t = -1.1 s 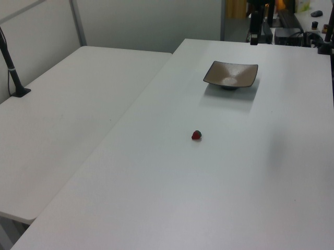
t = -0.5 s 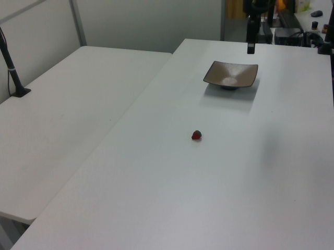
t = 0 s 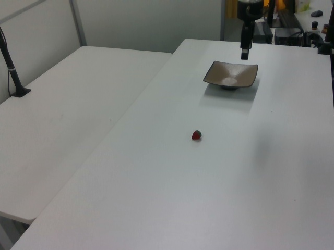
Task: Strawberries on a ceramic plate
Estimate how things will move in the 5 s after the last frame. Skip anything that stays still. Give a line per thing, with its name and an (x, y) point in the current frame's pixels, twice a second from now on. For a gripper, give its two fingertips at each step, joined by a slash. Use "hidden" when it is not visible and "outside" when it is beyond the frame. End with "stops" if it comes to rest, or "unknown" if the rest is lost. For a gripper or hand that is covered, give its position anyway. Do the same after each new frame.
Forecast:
red strawberry: (197, 135) (197, 135) (197, 135) (197, 135) (197, 135) (197, 135) (197, 135) (196, 133) (200, 114) (221, 72) (246, 43)
gripper: (248, 49)/(245, 59) (236, 54)/(232, 64) (222, 74)/(219, 84) (209, 96)/(206, 108) (202, 114)/(199, 126) (199, 123)/(196, 135) (199, 128)/(197, 139) (198, 132)/(197, 137) (201, 115)/(200, 119) (223, 71)/(221, 75) (247, 41)/(248, 44)

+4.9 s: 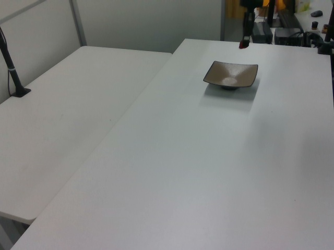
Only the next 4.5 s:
red strawberry: (244, 45) (258, 33) (246, 41) (234, 59) (229, 73) (227, 79) stops
gripper: (244, 45)/(245, 47) (258, 34)/(260, 36) (246, 41)/(247, 44) (234, 58)/(234, 62) (230, 73)/(230, 77) (227, 70)/(229, 79) (235, 46)/(234, 54) (259, 21)/(257, 28) (260, 23)/(257, 30) (254, 36)/(252, 44)

